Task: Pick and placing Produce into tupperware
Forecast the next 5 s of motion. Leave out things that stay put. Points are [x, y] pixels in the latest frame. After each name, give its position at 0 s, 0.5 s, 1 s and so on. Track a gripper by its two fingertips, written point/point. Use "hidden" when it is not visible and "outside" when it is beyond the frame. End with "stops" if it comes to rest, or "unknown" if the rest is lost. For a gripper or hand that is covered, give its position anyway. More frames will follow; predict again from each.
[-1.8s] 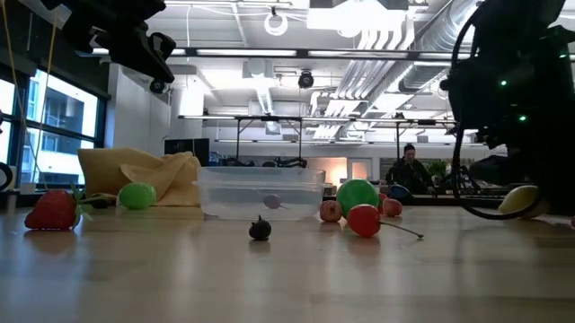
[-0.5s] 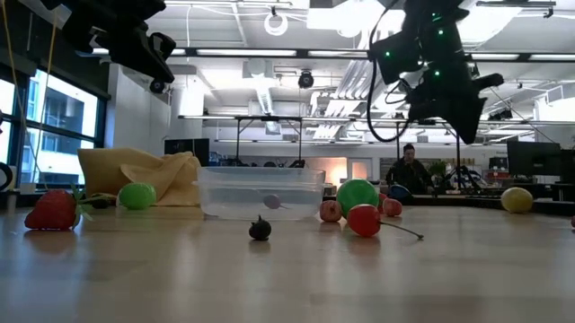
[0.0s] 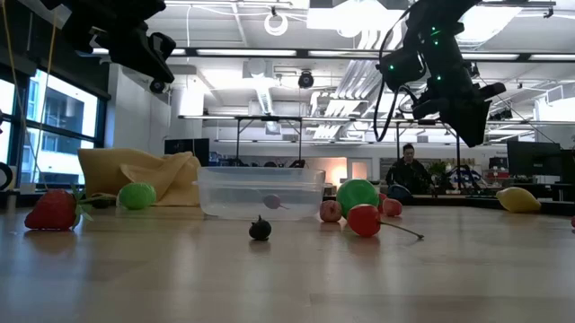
yellow lemon: [518, 200] [513, 200] [507, 199] [498, 199] [506, 199] [508, 200] [509, 200] [502, 200] [494, 199] [483, 199] [477, 198]
robot's right gripper: [476, 146]/[482, 144] [487, 153]/[503, 147] [502, 189]/[525, 181] [482, 195]/[506, 190] [482, 194]/[505, 188] [500, 190]/[524, 182] [502, 210]/[528, 204] [493, 205]/[517, 200] [484, 204]/[507, 199] [479, 205]/[501, 202] [469, 211]/[490, 207]

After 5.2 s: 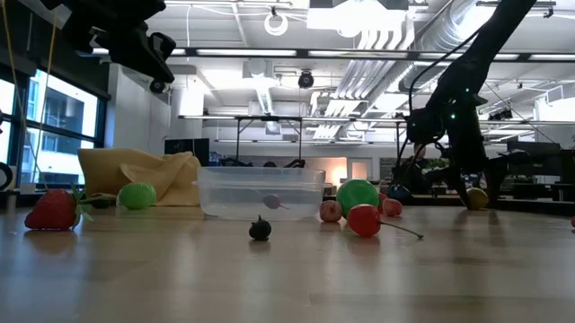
robot's right gripper: [468, 210]/[490, 207] [468, 210]/[491, 207] [475, 202]/[497, 199] [465, 203]/[486, 199] [410, 179]/[428, 177] [426, 142]/[427, 141] [452, 152]/[452, 152] [467, 168]/[467, 168] [477, 173]/[477, 173] [478, 177]/[478, 177] [473, 181]/[473, 181]

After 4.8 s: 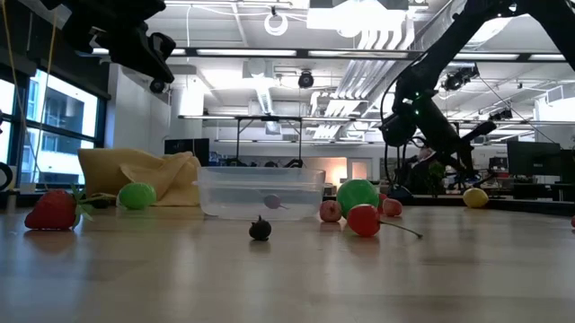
yellow lemon: [475, 197] [475, 197] [475, 197] [475, 197] [475, 197] [472, 197] [471, 197] [471, 197] [464, 198] [457, 198] [455, 198]
robot's right gripper: [475, 181]/[475, 181] [474, 181]/[474, 181] [469, 184]/[469, 184] [470, 179]/[470, 179] [470, 181]/[470, 181] [488, 193]/[488, 193] [482, 186]/[482, 186] [475, 187]/[475, 187] [469, 193]/[469, 193] [456, 195]/[456, 195] [433, 198]/[433, 198]

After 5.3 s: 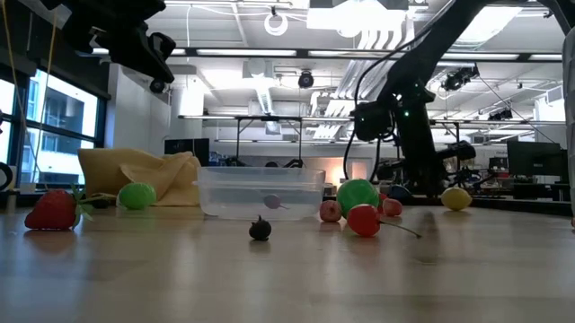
yellow lemon: [456, 198] [474, 199] [468, 198] [452, 198] [450, 198] [440, 197] [430, 197] [431, 197] [429, 197] [418, 197] [427, 198]
robot's right gripper: [430, 197]/[430, 197] [472, 163]/[472, 163] [495, 197]/[495, 197] [466, 186]/[467, 186] [450, 165]/[451, 165] [438, 172]/[439, 172] [424, 173]/[444, 173] [416, 179]/[443, 181] [416, 184]/[441, 185] [413, 185]/[439, 187] [405, 200]/[431, 203]

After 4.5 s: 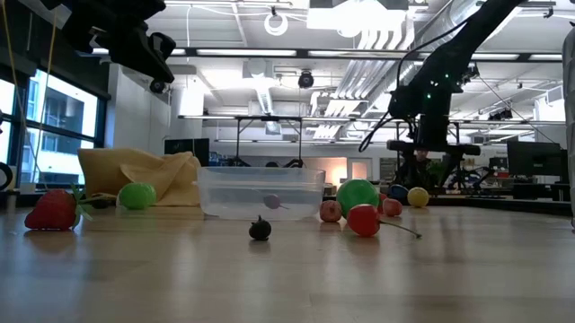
yellow lemon: [418, 197] [427, 198] [437, 198] [440, 198] [442, 198] [440, 198] [438, 198] [434, 198] [425, 198] [425, 198] [430, 198]
robot's right gripper: [413, 185]/[439, 187] [405, 200]/[431, 203] [427, 204]/[456, 203] [429, 205]/[460, 202] [427, 205]/[458, 202] [424, 205]/[456, 202] [426, 205]/[451, 203] [421, 205]/[445, 203] [407, 204]/[427, 204] [409, 204]/[435, 205] [417, 205]/[449, 203]

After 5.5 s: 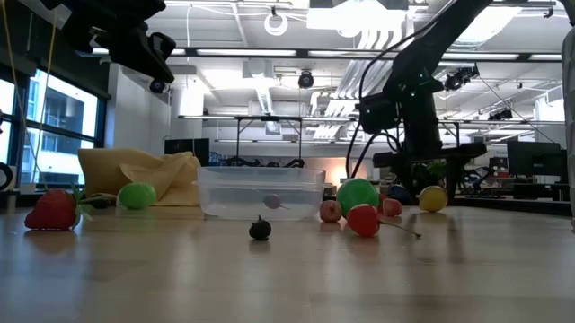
yellow lemon: [433, 198] [427, 198] [426, 198] [423, 198] [423, 198] [410, 185] [367, 144] [320, 110] [292, 121] [287, 164] [294, 186]
clear plastic container: [261, 193] [261, 193] [261, 193] [261, 193] [261, 193] [261, 193] [261, 193] [261, 193] [261, 193] [263, 193] [274, 194]
robot's right gripper: [416, 206]/[449, 203] [413, 205]/[445, 204] [413, 212]/[442, 211] [416, 218]/[441, 216] [417, 216]/[439, 214] [403, 196]/[421, 196] [350, 154]/[360, 161] [307, 99]/[312, 110] [279, 124]/[283, 133] [277, 178]/[281, 183] [286, 198]/[290, 200]

